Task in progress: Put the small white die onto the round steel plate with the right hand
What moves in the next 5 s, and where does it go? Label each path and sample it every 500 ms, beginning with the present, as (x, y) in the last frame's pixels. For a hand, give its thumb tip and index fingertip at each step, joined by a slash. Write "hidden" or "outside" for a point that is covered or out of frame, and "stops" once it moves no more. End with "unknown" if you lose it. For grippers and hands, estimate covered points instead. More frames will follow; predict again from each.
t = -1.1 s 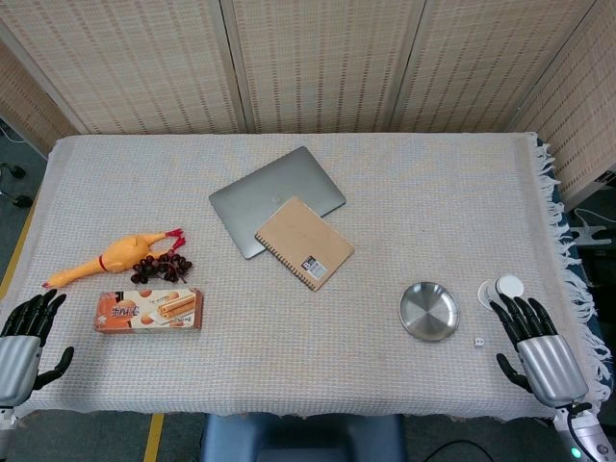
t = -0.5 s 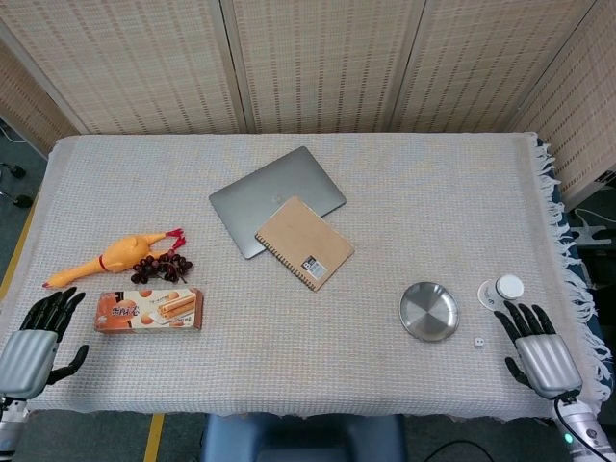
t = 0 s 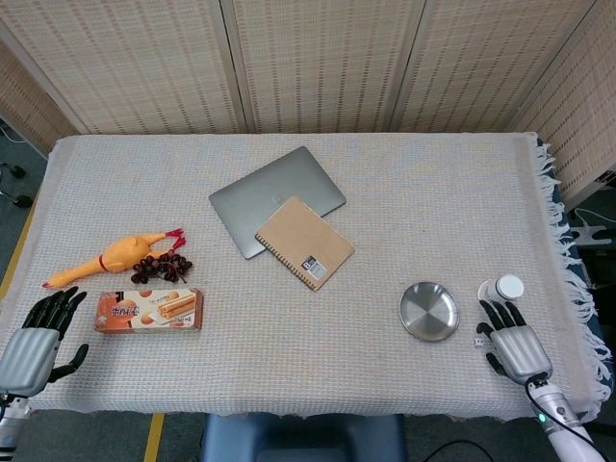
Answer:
small white die: (478, 342) (478, 341) (471, 334) (441, 317) (422, 316) (422, 316) (422, 316) (422, 316) hidden hidden hidden
white paper cup: (500, 292) (502, 287) (501, 290) (500, 292) (500, 292) (500, 293) (496, 294) (475, 297) (438, 311) (433, 309) (432, 313)
right robot hand: (488, 354)/(478, 331) (479, 347)/(474, 333) (471, 340)/(467, 327) (449, 323)/(443, 304) (469, 319)/(458, 271) (506, 308)/(501, 266) (499, 304)/(495, 279) (479, 306)/(475, 283) (442, 321)/(434, 297) (436, 318)/(428, 295) (435, 322)/(426, 298)

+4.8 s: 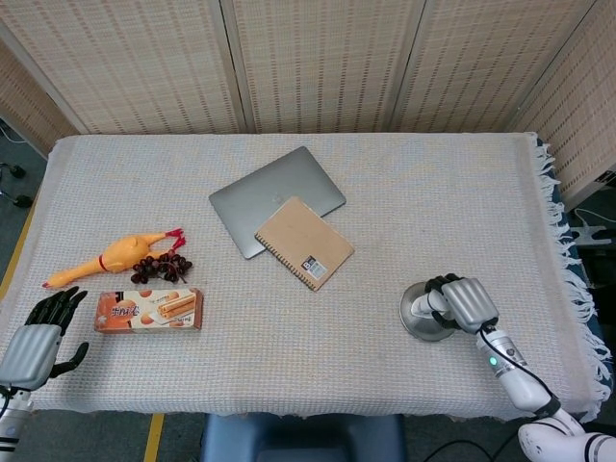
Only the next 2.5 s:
white paper cup: (431, 304) (432, 322) (433, 322) (434, 314) (471, 302) (494, 297)
right robot hand: (434, 313)/(426, 290) (436, 332)/(426, 308) (436, 332)/(427, 308) (437, 324)/(428, 300) (473, 313)/(468, 289) (496, 312)/(493, 273)

